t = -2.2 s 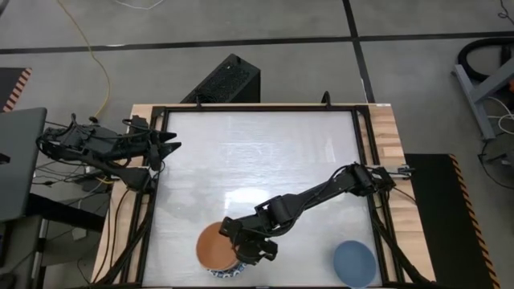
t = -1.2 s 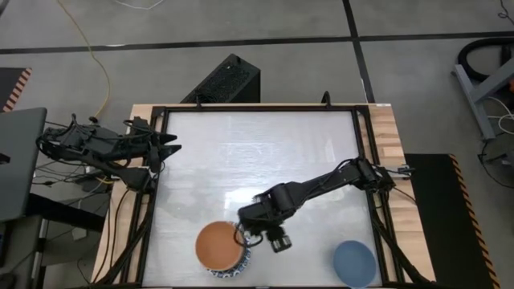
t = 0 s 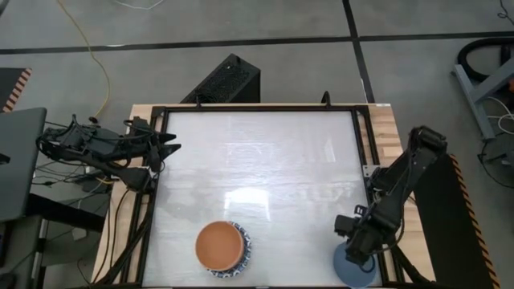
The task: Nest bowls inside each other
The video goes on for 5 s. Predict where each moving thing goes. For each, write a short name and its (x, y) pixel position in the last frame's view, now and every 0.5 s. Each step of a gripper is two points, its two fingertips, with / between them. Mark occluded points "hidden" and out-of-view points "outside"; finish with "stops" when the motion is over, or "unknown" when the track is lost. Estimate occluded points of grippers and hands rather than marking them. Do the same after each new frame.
blue bowl: (355, 263) (355, 264) (328, 255) (274, 226) (229, 229) (221, 242) stops
robot's right gripper: (350, 246)/(352, 236) (346, 247)/(347, 235) (334, 239)/(334, 238) (287, 207)/(287, 207) (234, 213)/(234, 213) (227, 222)/(227, 222) (231, 225)/(232, 221) (228, 228)/(230, 220) (266, 192)/(261, 181) (348, 147)/(343, 135) (341, 157)/(339, 146)

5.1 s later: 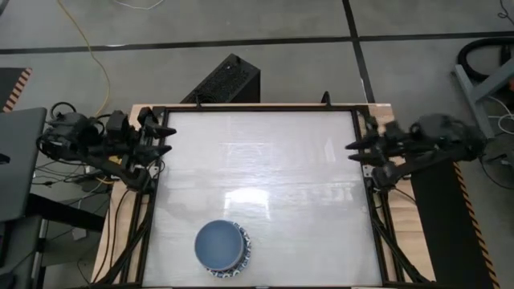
robot's left gripper: (177, 130)/(173, 144) (188, 145)/(185, 159) (178, 144)/(173, 154) (190, 153)/(188, 161) (197, 158)/(198, 167) (199, 162)/(199, 170) (200, 169)/(199, 179) (198, 179)/(194, 190) (201, 181)/(198, 192) stops
robot's right gripper: (344, 157)/(342, 147) (364, 152)/(360, 143) (368, 150)/(365, 141) (334, 170)/(332, 162) (324, 178)/(323, 170) stops

